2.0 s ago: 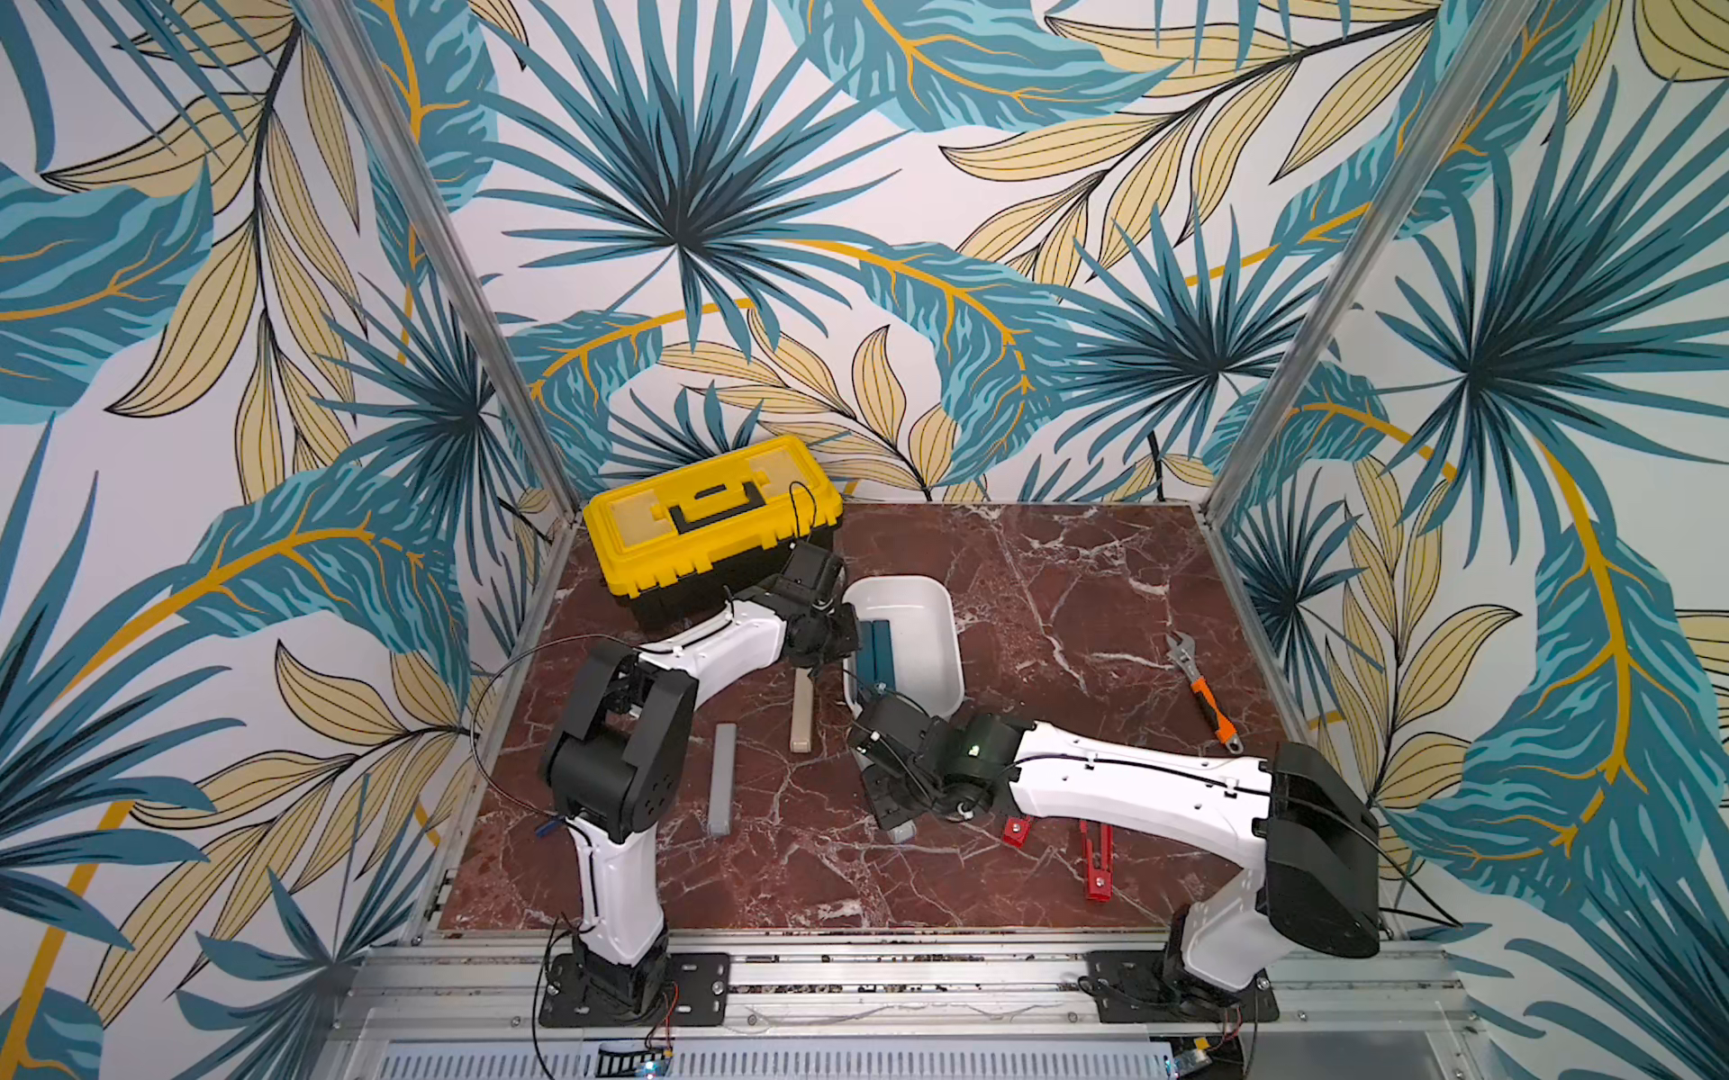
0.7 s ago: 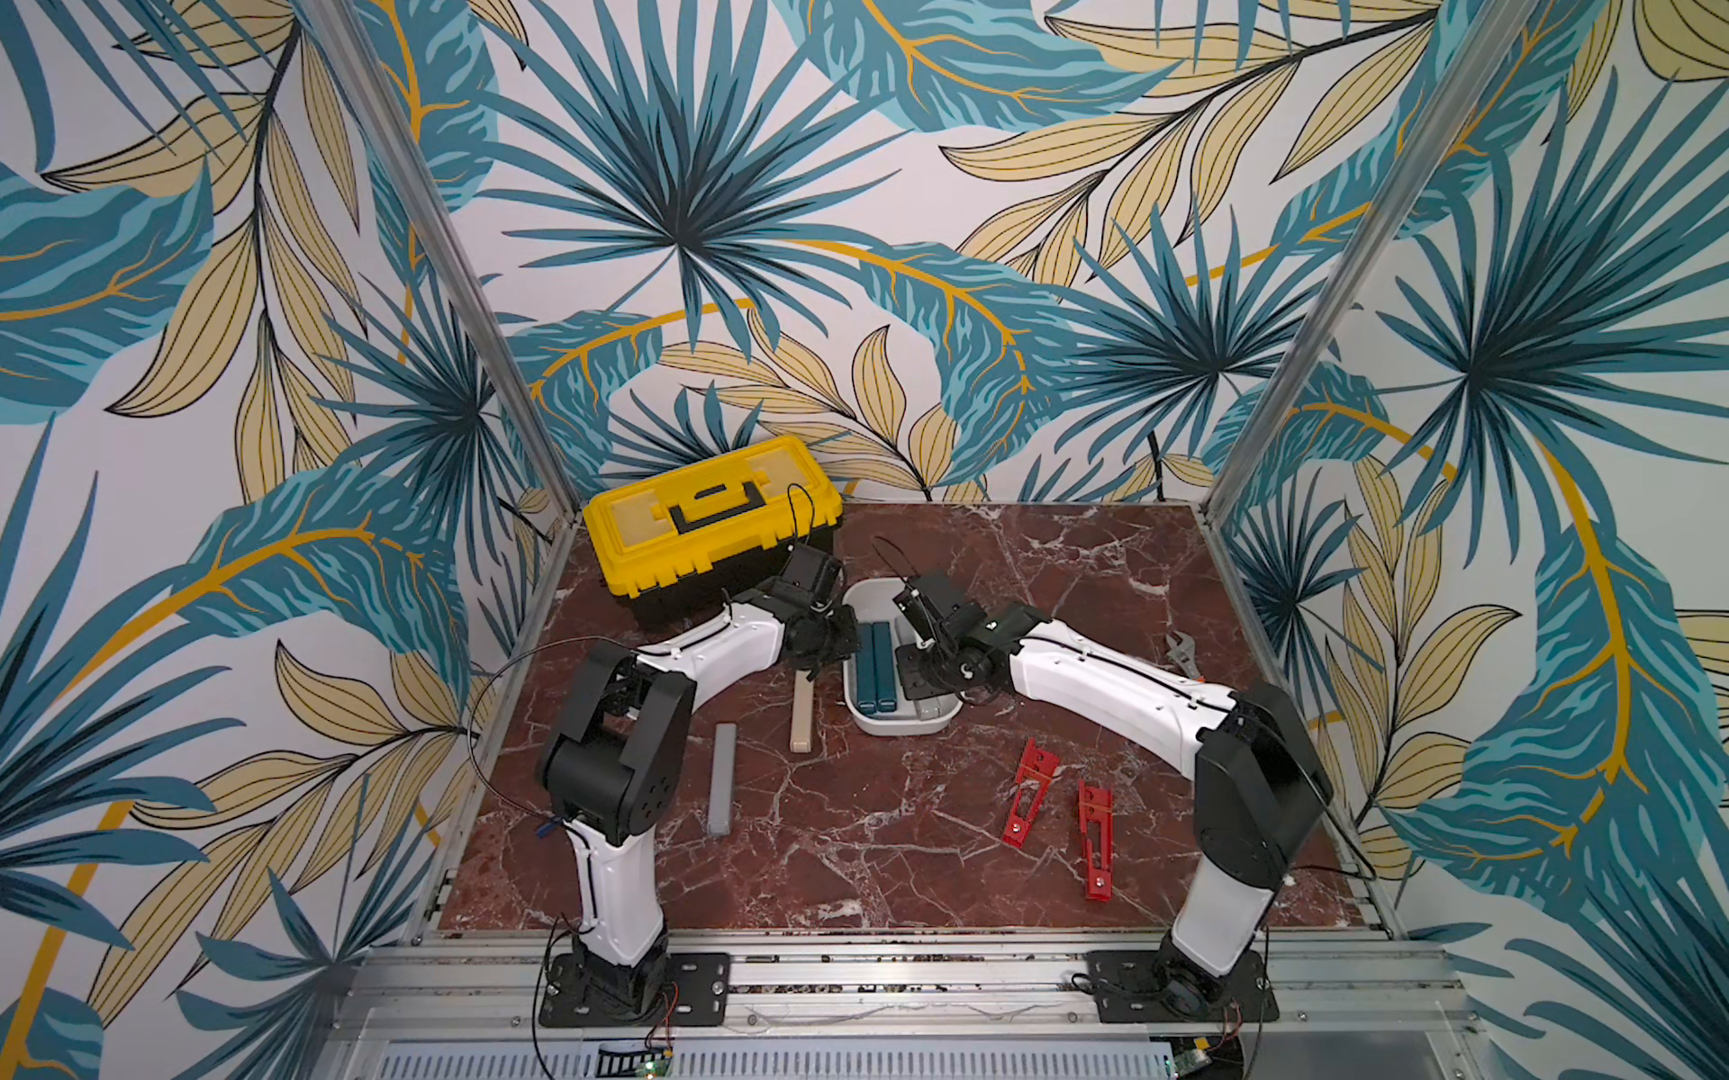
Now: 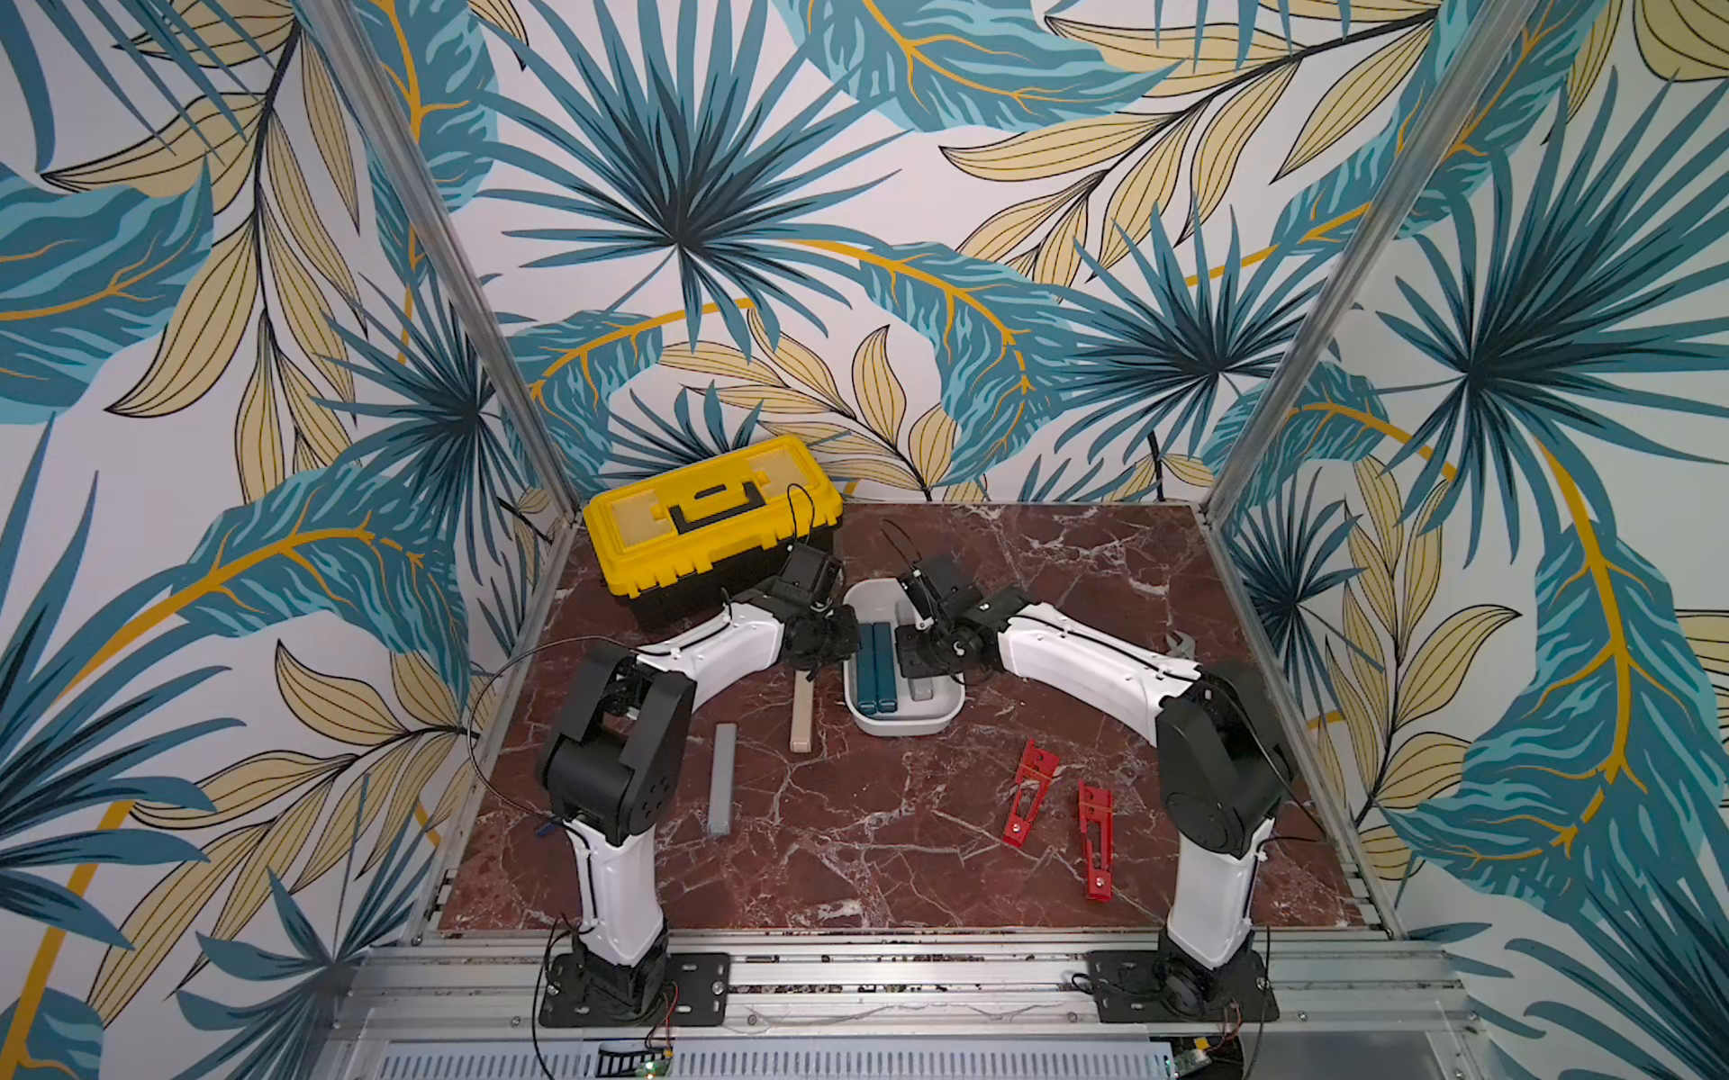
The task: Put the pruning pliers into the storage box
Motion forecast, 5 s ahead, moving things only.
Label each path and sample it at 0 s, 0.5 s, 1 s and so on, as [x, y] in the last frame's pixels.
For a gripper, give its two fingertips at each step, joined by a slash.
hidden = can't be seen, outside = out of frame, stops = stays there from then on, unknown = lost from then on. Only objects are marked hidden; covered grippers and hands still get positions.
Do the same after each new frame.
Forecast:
right gripper: [905, 667]/[929, 664] [902, 670]/[927, 667] [901, 671]/[925, 668] [900, 672]/[924, 669] [900, 672]/[924, 670] [897, 675]/[921, 672] [897, 675]/[924, 672] [897, 675]/[924, 672] [897, 667]/[926, 664] [887, 681]/[917, 679] [870, 714]/[901, 713]

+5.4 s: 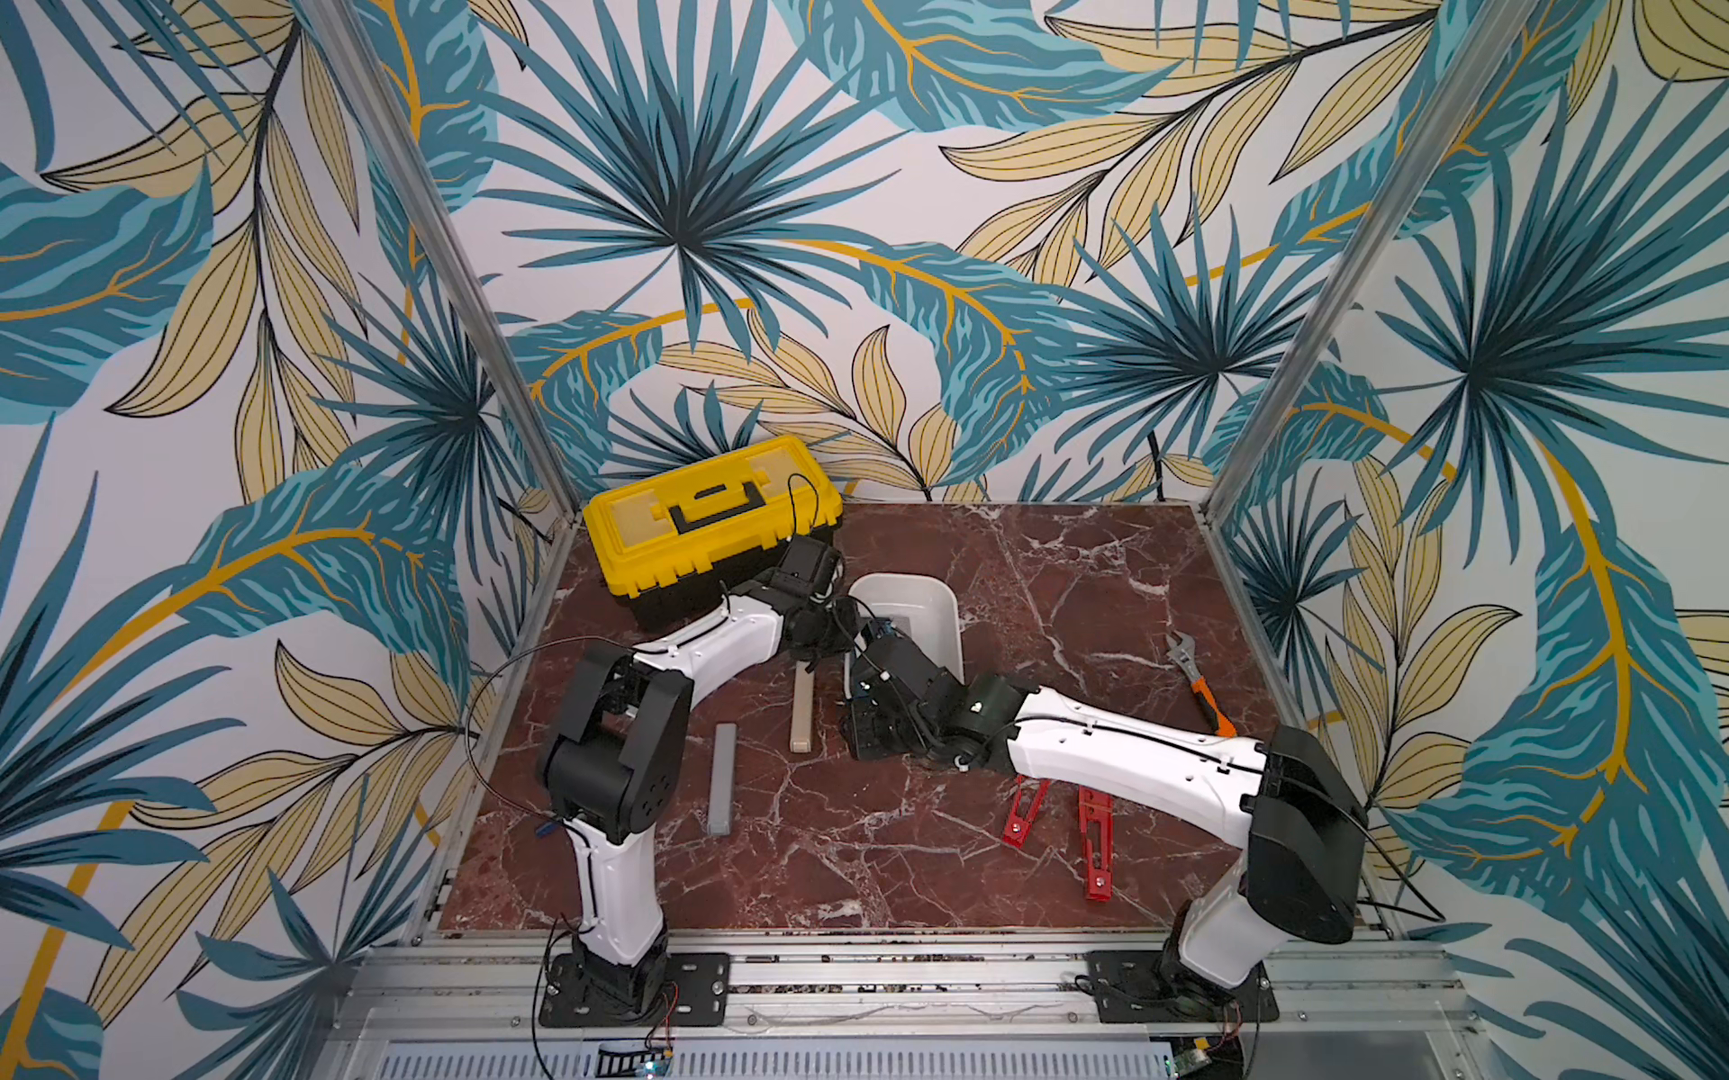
grey pruning pliers: [721, 778] [721, 778] [721, 778] [721, 778] [721, 778] [721, 778] [721, 778] [735, 775] [765, 794] [820, 788] [874, 782]
right gripper: [856, 740]/[889, 740] [800, 774]/[833, 774] [756, 791]/[789, 791] [722, 794]/[755, 794] [713, 795]/[744, 795] [709, 796]/[738, 796] [708, 796]/[732, 796] [721, 796]/[748, 794] [754, 815]/[781, 810] [809, 808]/[836, 803] [864, 800]/[891, 796]

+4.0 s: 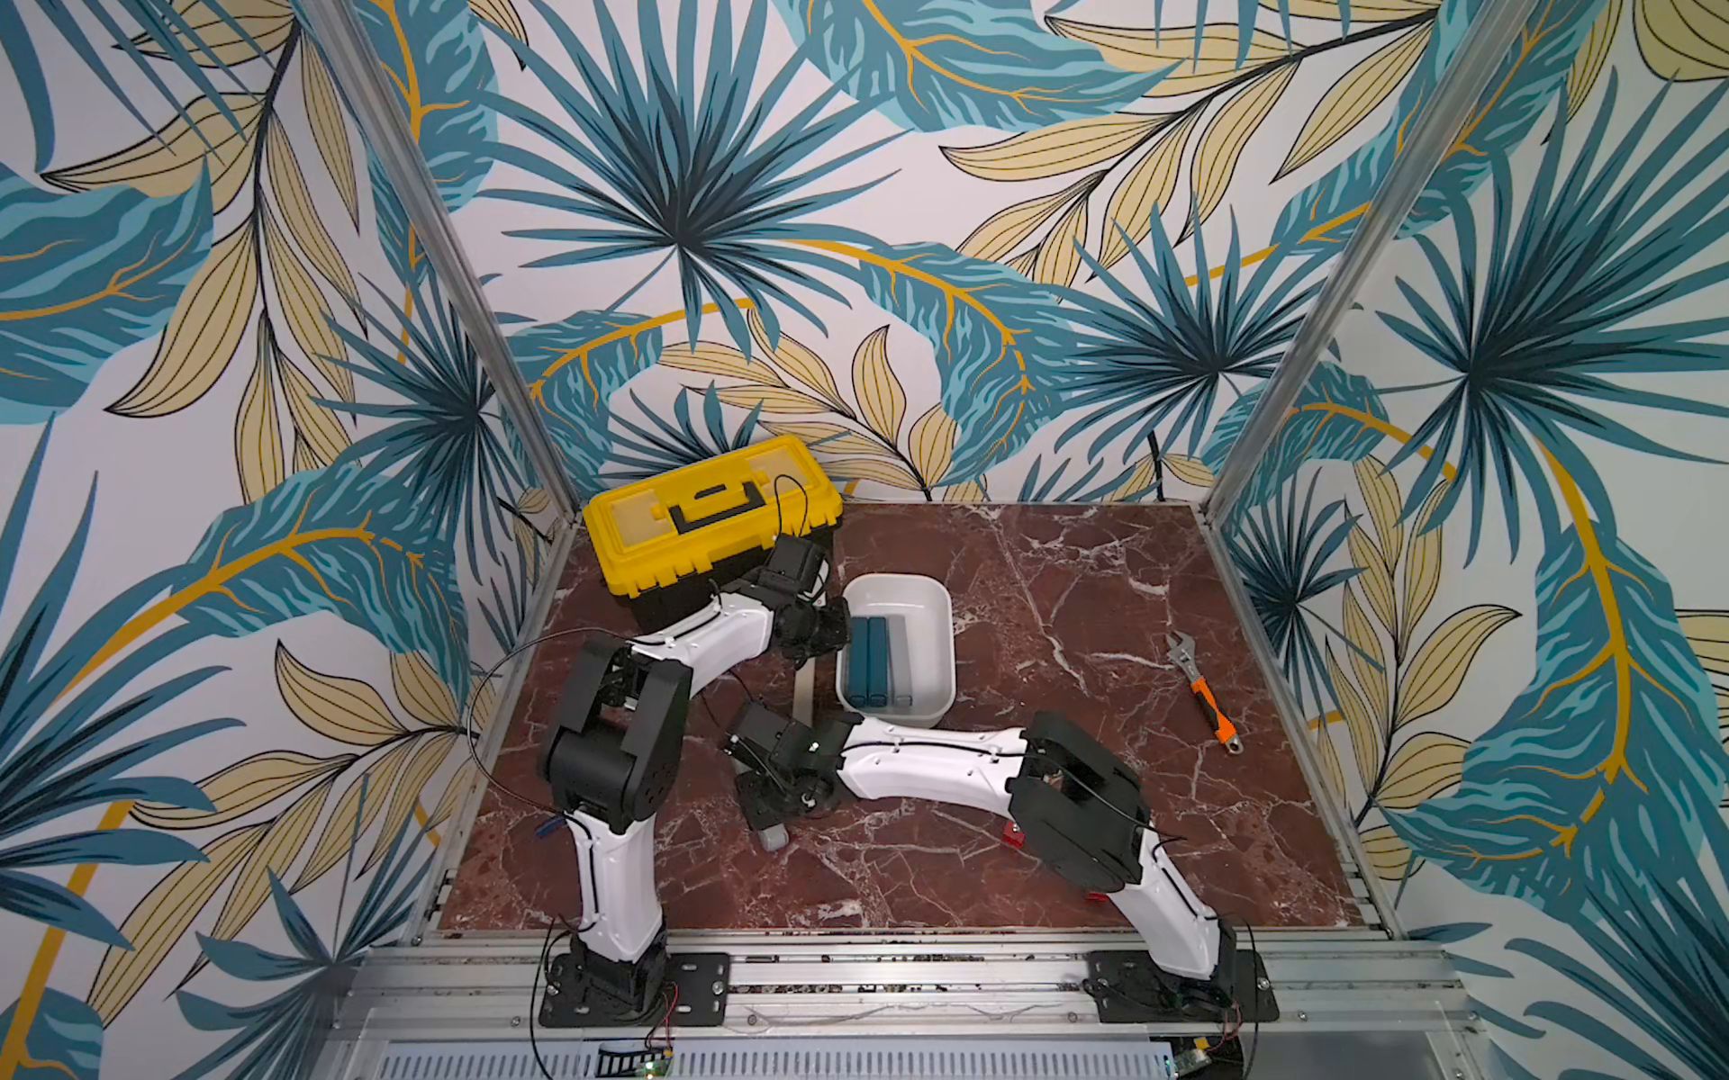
grey pruning pliers: [765, 794] [820, 788] [874, 782] [919, 768] [923, 720] [927, 672] stops
right gripper: [754, 815]/[781, 810] [809, 808]/[836, 803] [864, 800]/[891, 796] [908, 784]/[935, 781] [912, 735]/[938, 732] [916, 686]/[940, 683] stops

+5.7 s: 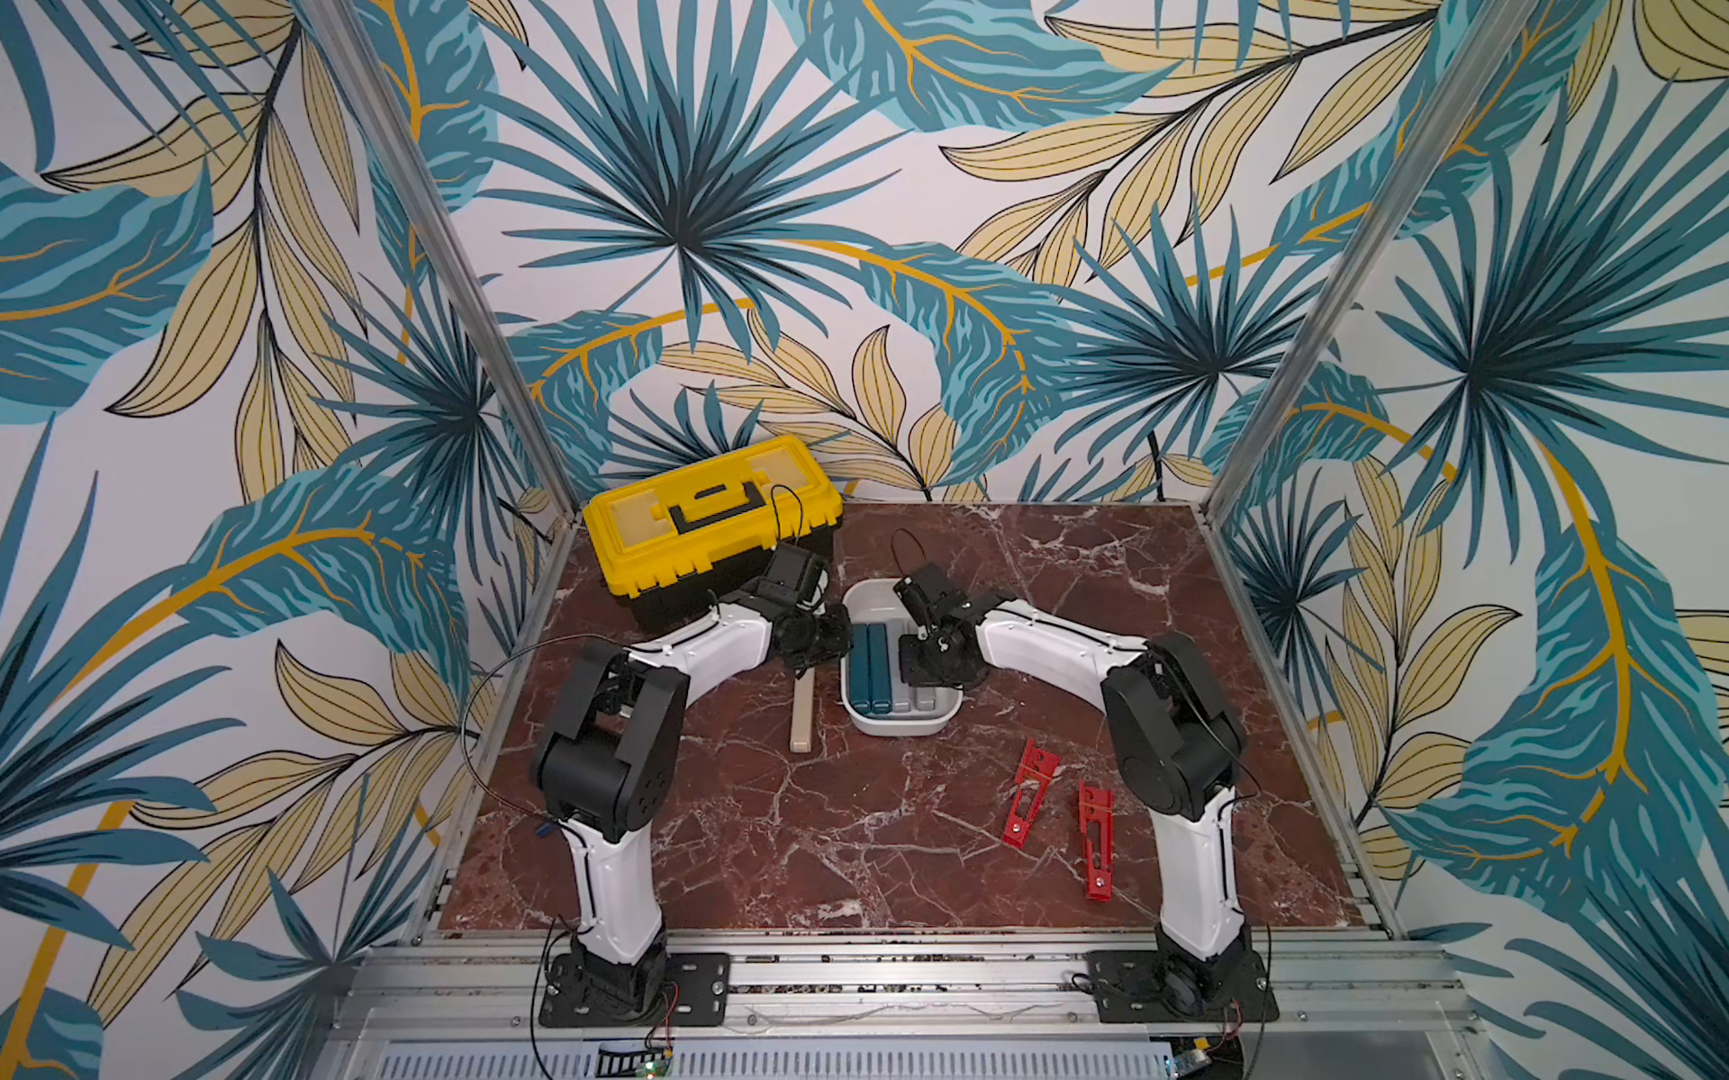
right gripper: [908, 678]/[935, 675] [908, 678]/[935, 675] [908, 678]/[935, 675] [908, 677]/[936, 674] [908, 674]/[938, 671] [910, 670]/[940, 667] [912, 665]/[941, 662] [910, 665]/[940, 662] [897, 682]/[927, 680] [858, 711]/[888, 708] [825, 728]/[855, 725]

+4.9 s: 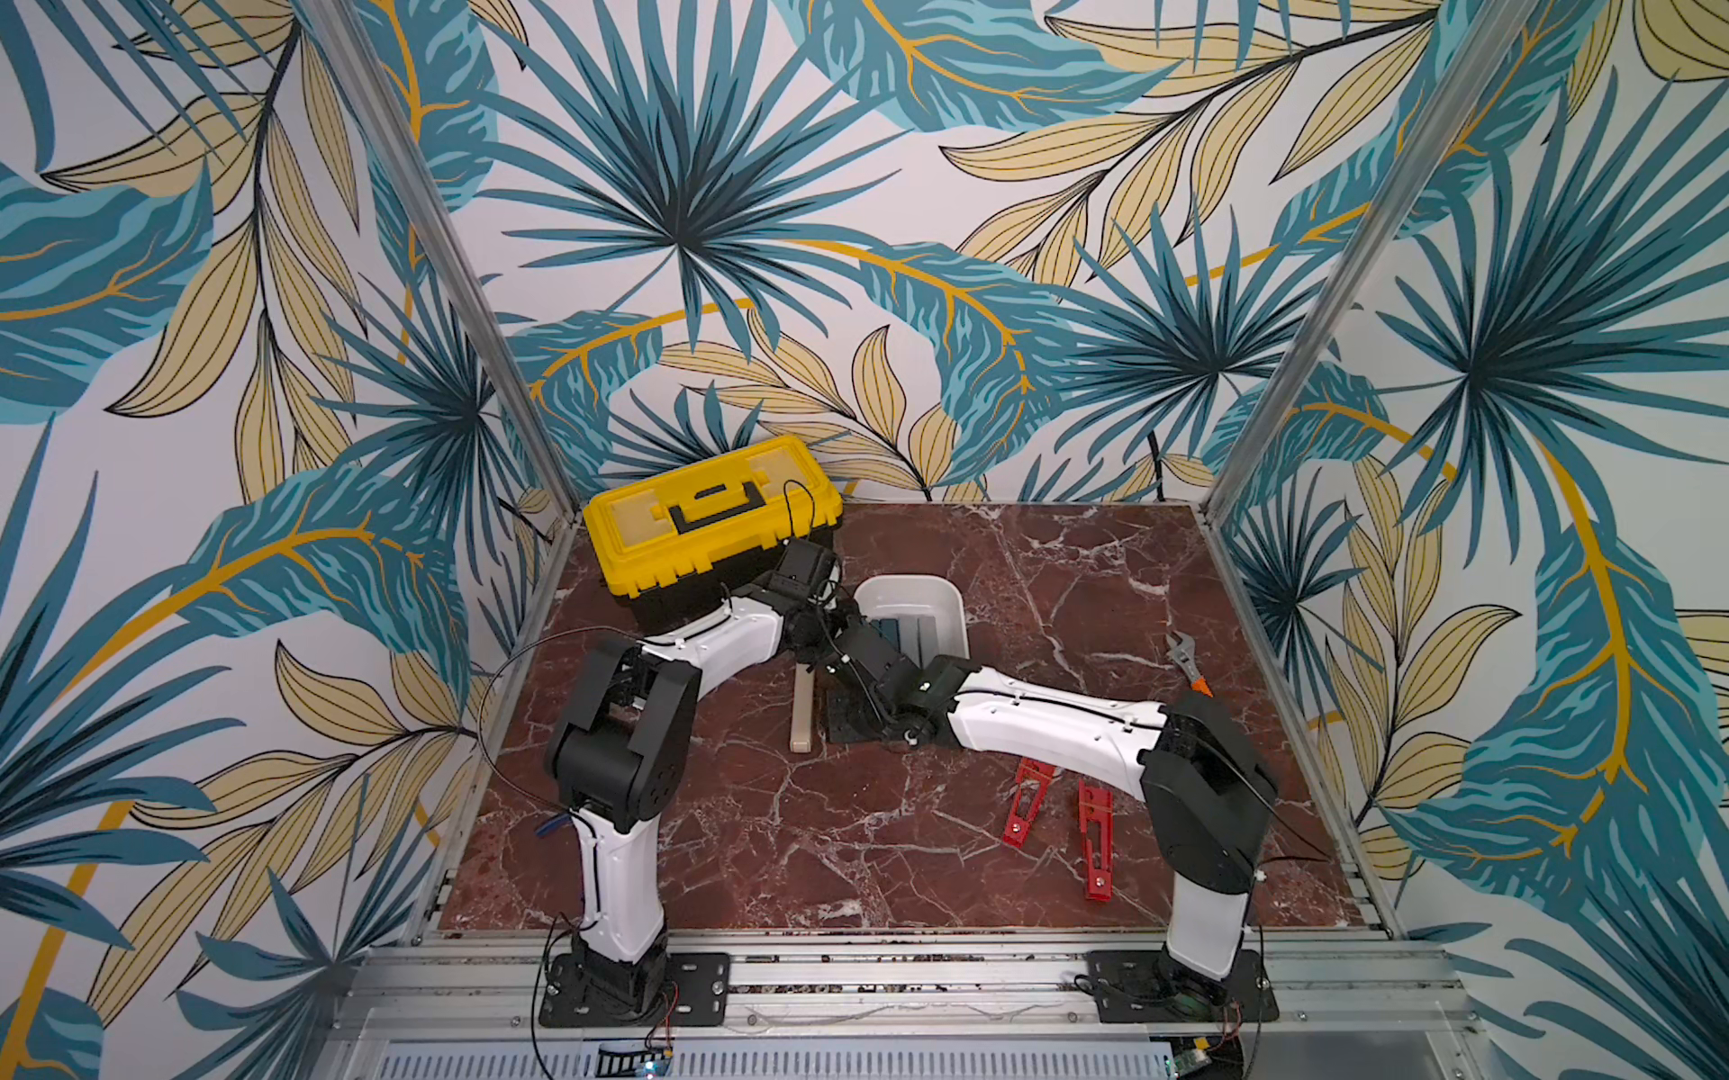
right gripper: [832, 726]/[862, 724] [797, 734]/[827, 732] [792, 729]/[822, 727] [789, 723]/[817, 722] [789, 719]/[816, 719] [802, 718]/[829, 712] [800, 715]/[828, 707] [789, 707]/[818, 701] [788, 704]/[815, 699] [787, 701]/[812, 695] [801, 713]/[825, 707]

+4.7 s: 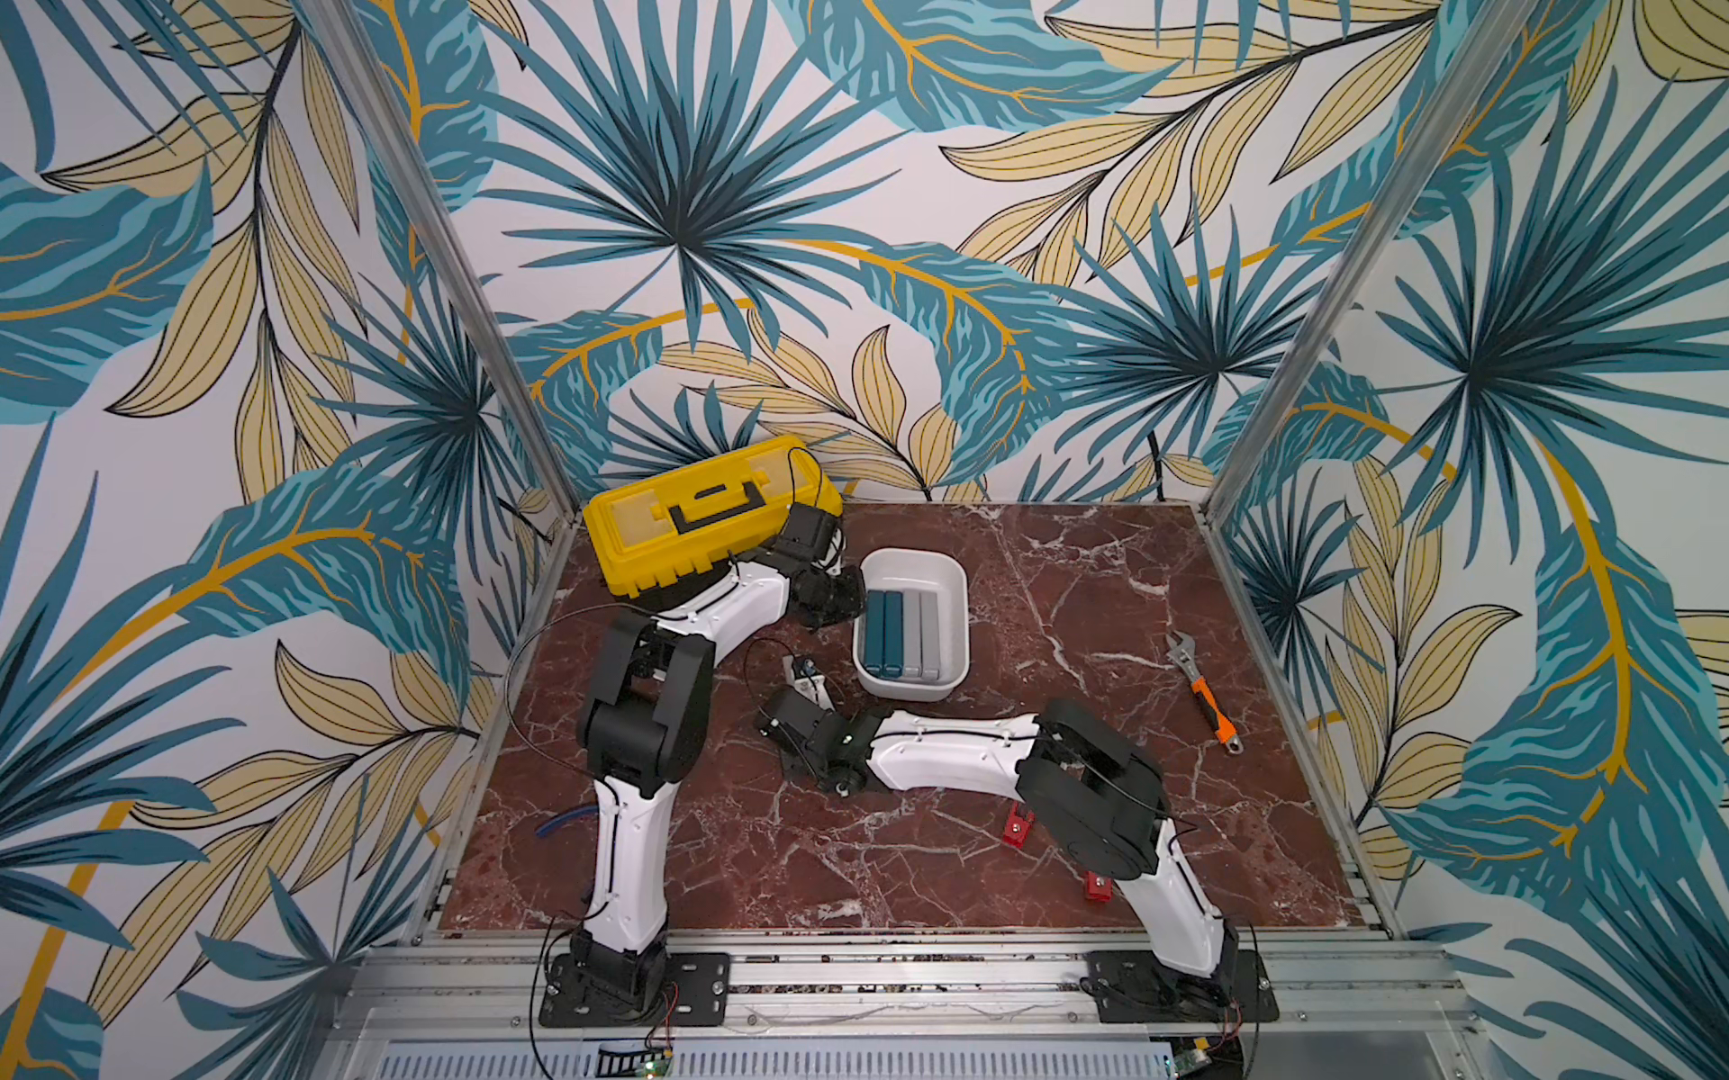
beige pruning pliers: [800, 707] [824, 729] [849, 752] [877, 756] [905, 739] [918, 678] [910, 653] hidden hidden hidden hidden
right gripper: [786, 699]/[811, 694] [811, 721]/[835, 716] [835, 743]/[860, 738] [864, 752]/[888, 745] [894, 740]/[918, 734] [905, 691]/[932, 686] [897, 664]/[921, 659] [900, 648]/[924, 643] [889, 647]/[913, 641] [878, 649]/[902, 643] [873, 651]/[897, 645]

